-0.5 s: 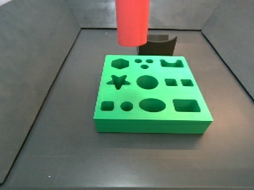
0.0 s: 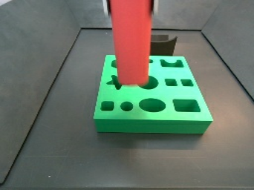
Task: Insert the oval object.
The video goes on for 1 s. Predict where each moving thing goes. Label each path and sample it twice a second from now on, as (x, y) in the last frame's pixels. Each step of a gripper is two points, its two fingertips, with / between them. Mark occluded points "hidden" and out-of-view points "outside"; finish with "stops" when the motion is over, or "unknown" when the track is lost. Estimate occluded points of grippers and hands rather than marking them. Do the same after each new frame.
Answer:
red oval peg: (132, 38) (144, 64) (156, 71)
robot gripper: (108, 16)/(154, 15) (123, 54)/(164, 56) (137, 62)/(175, 64)

